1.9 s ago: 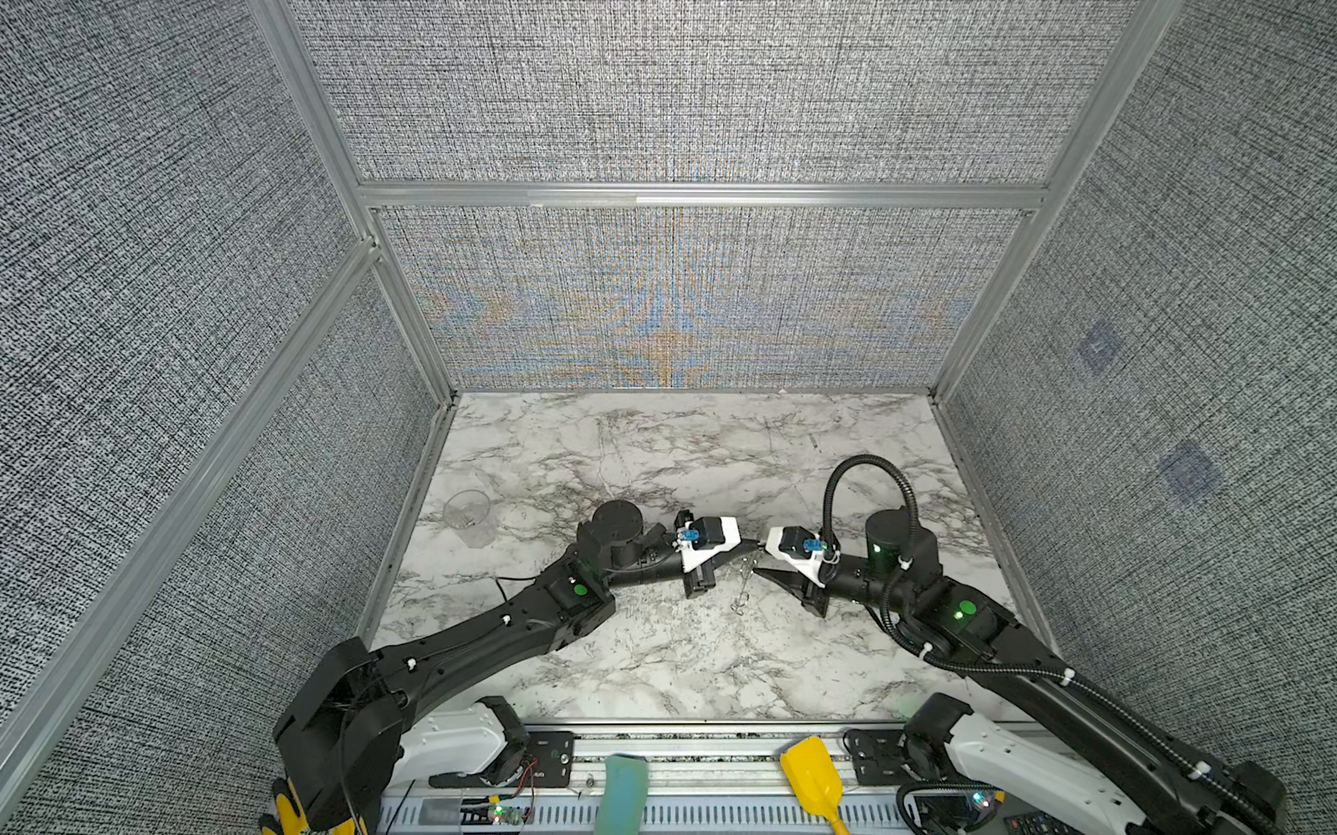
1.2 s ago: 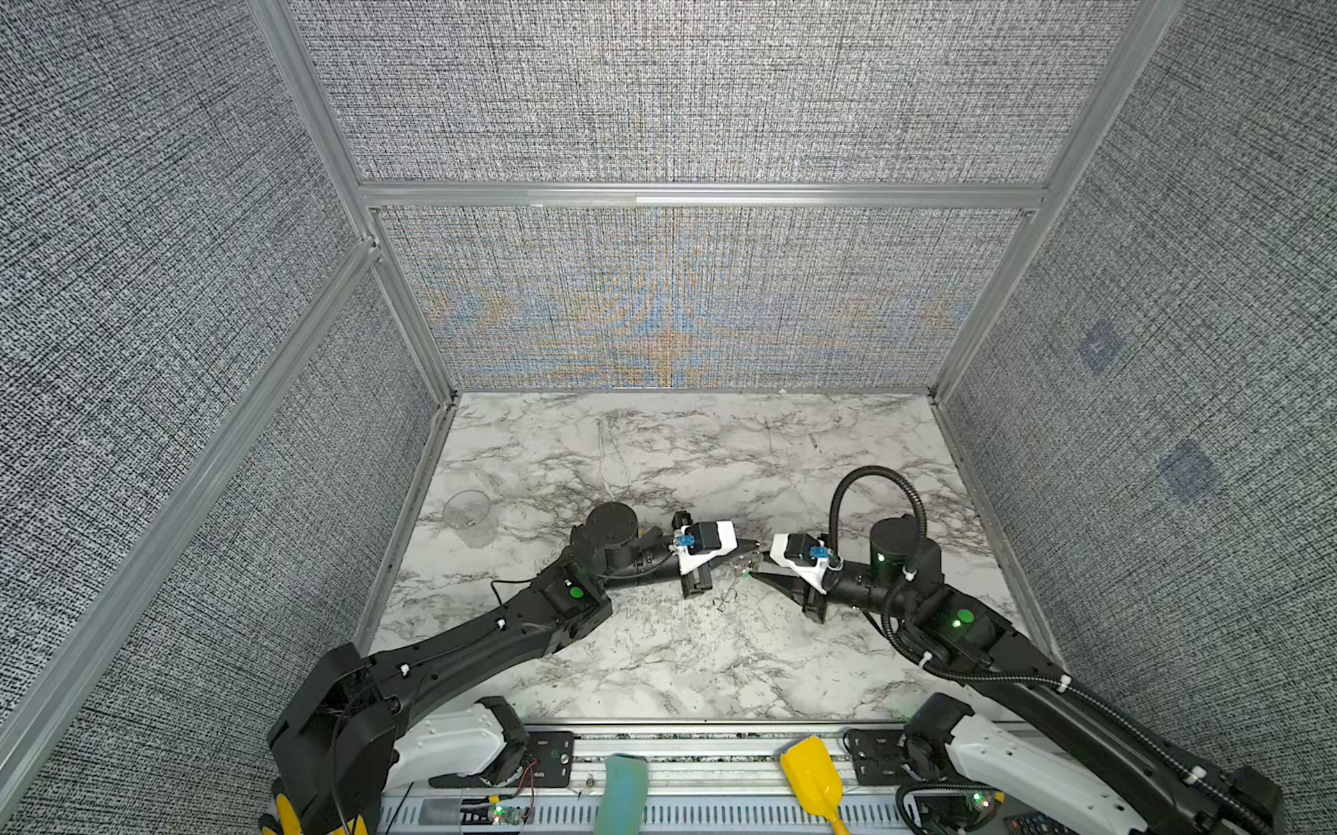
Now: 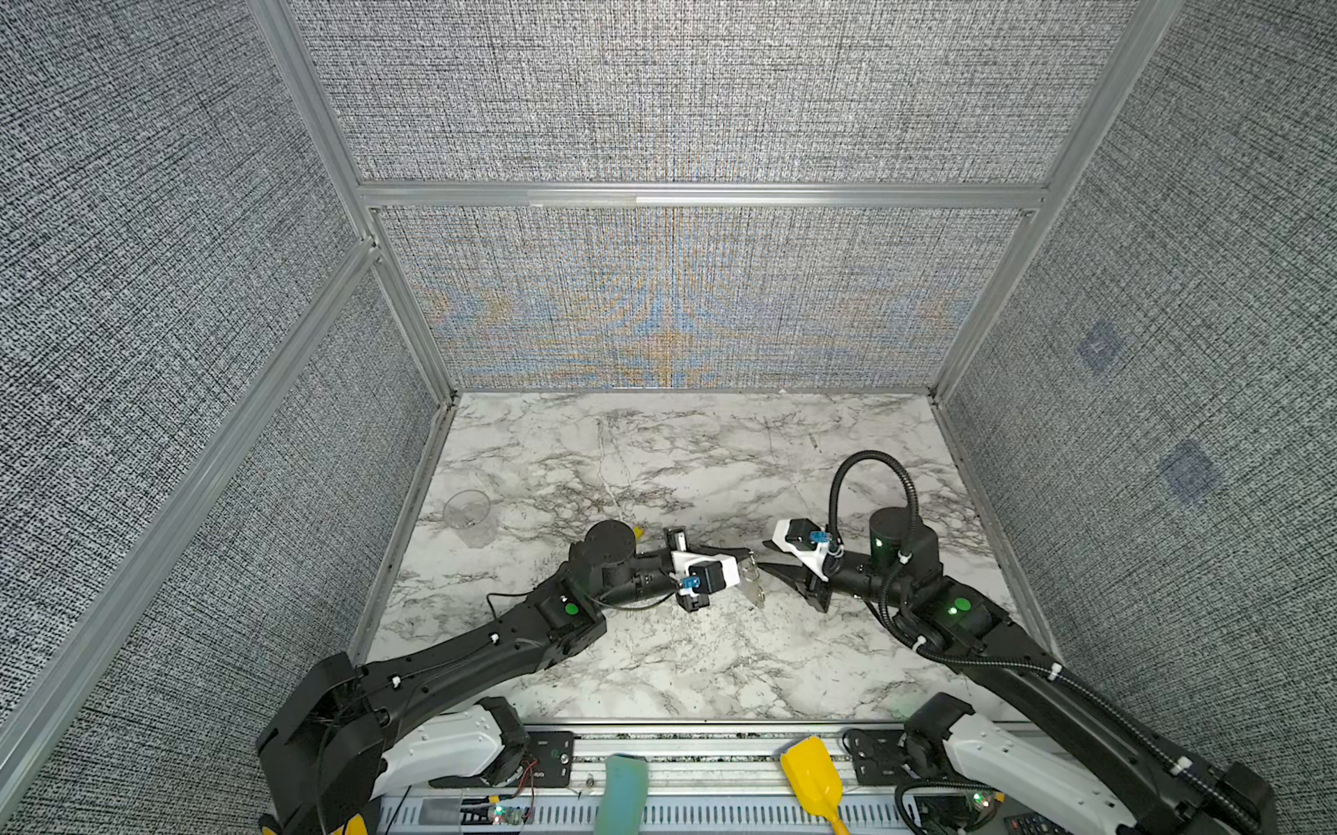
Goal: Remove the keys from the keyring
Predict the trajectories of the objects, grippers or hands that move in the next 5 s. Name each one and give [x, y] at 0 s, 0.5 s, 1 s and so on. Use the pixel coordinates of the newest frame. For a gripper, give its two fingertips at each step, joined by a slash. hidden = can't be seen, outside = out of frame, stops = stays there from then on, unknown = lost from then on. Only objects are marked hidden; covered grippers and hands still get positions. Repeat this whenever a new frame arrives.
robot's left gripper: [748, 551]/[748, 552] [752, 553]/[752, 553] [753, 556]/[753, 557] [753, 553]/[753, 554] [749, 549]/[750, 550] [742, 545]/[742, 546] [736, 541]/[736, 542] [739, 536]/[739, 537] [743, 534]/[743, 535] [746, 535]/[746, 535] [731, 525]/[737, 545]

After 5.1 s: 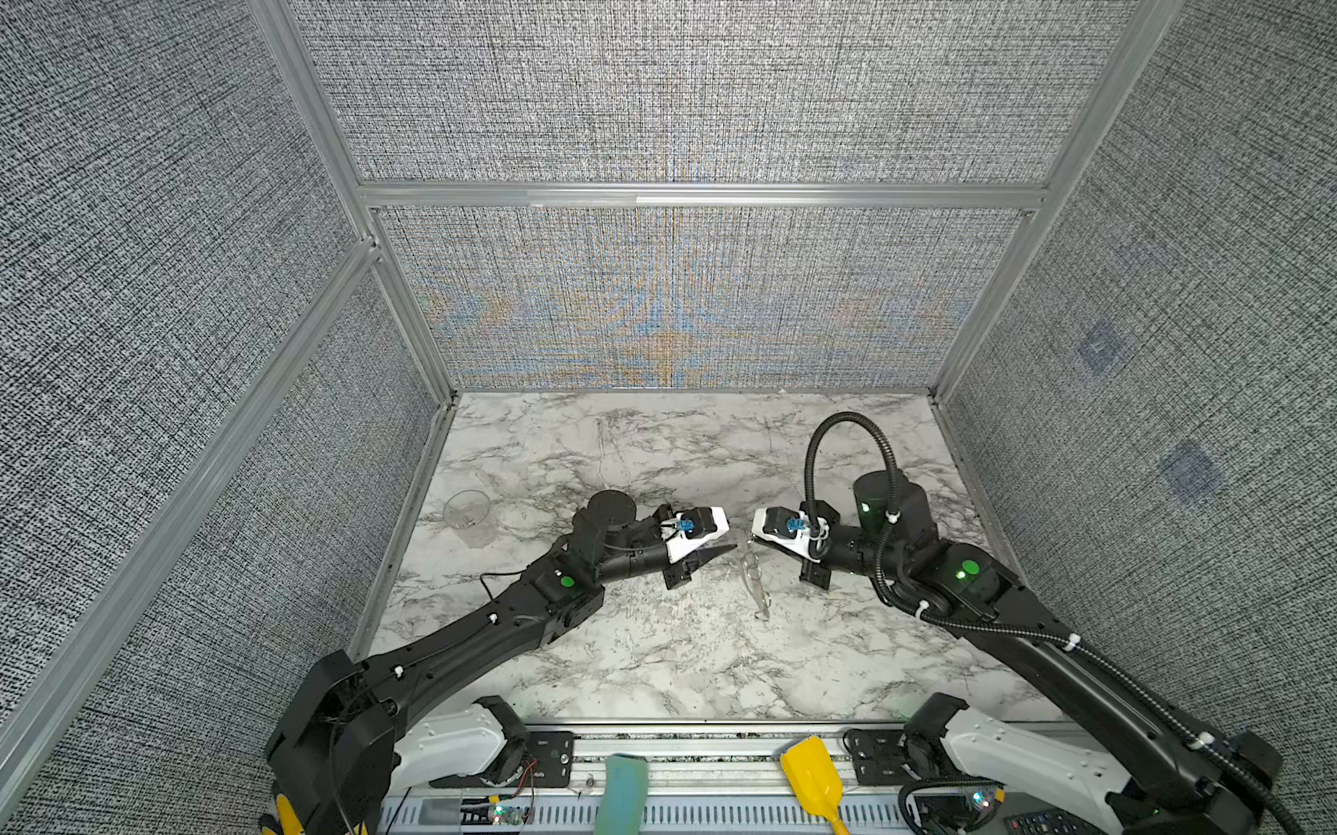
robot's left gripper: [728, 523]/[734, 544] [710, 503]/[719, 528] [712, 510]/[720, 534] [716, 530]/[723, 553] [727, 537]/[732, 558] [731, 544]/[733, 556] stops

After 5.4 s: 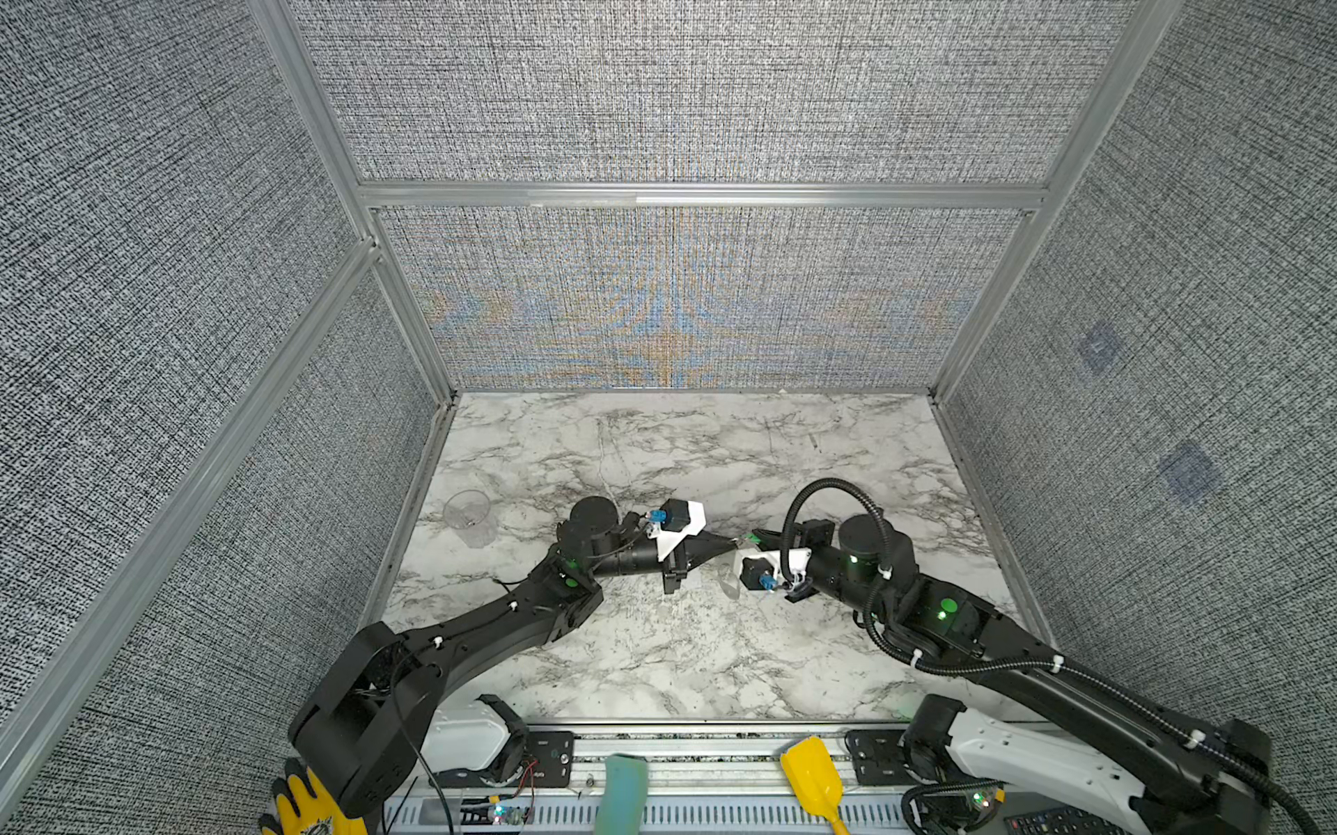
flat metal keyring plate with handle slot: [735, 570] [729, 570] [716, 559] [714, 555] [706, 551] [691, 543] [698, 534] stops
key with green cap: [750, 539] [748, 539] hidden hidden hidden hidden hidden [778, 558] stops
robot's left gripper: [734, 542]/[734, 543] [734, 539]/[734, 539] [727, 525]/[728, 526] [722, 522]/[722, 523] [708, 529]/[708, 529] [703, 540]/[703, 541] [713, 523]/[713, 524] [727, 510]/[727, 511] [728, 497]/[735, 507] [656, 459]/[685, 480] [502, 514]/[547, 514]
robot's right gripper: [755, 533]/[756, 531] [746, 536]/[746, 534] [740, 553]/[740, 551] [748, 545]/[748, 543] [781, 535]/[782, 533] [782, 558]/[782, 557] [779, 564]/[780, 563] [783, 564]/[792, 548] [798, 551]/[815, 529] [817, 543]/[864, 522] [838, 514]/[889, 507]

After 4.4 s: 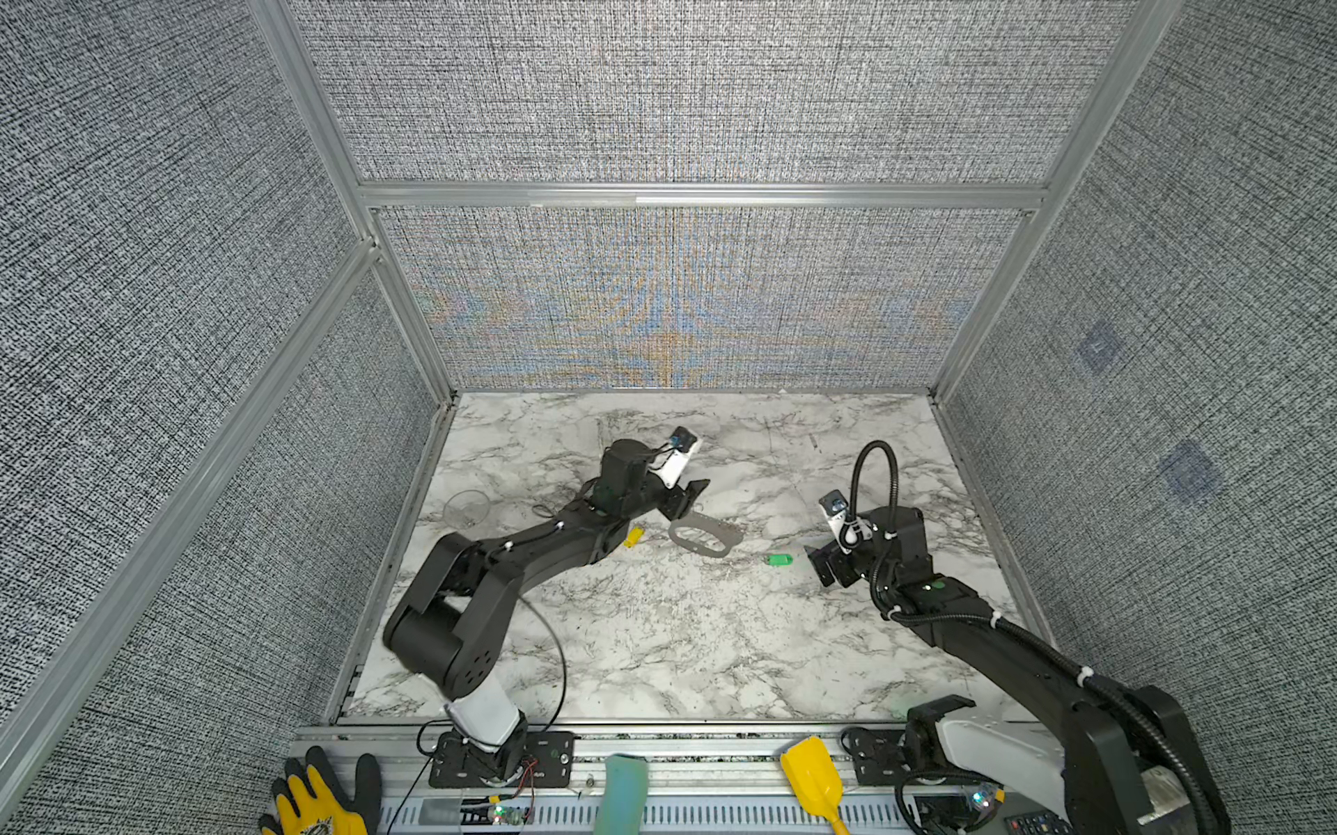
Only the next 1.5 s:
robot's left gripper: [685, 461]/[709, 482] [526, 496]/[569, 502] [469, 522]/[522, 512] [491, 517]/[543, 516]
robot's right gripper: [809, 547]/[851, 519] [832, 514]/[883, 506] [855, 507]/[905, 507] [853, 504]/[903, 504]

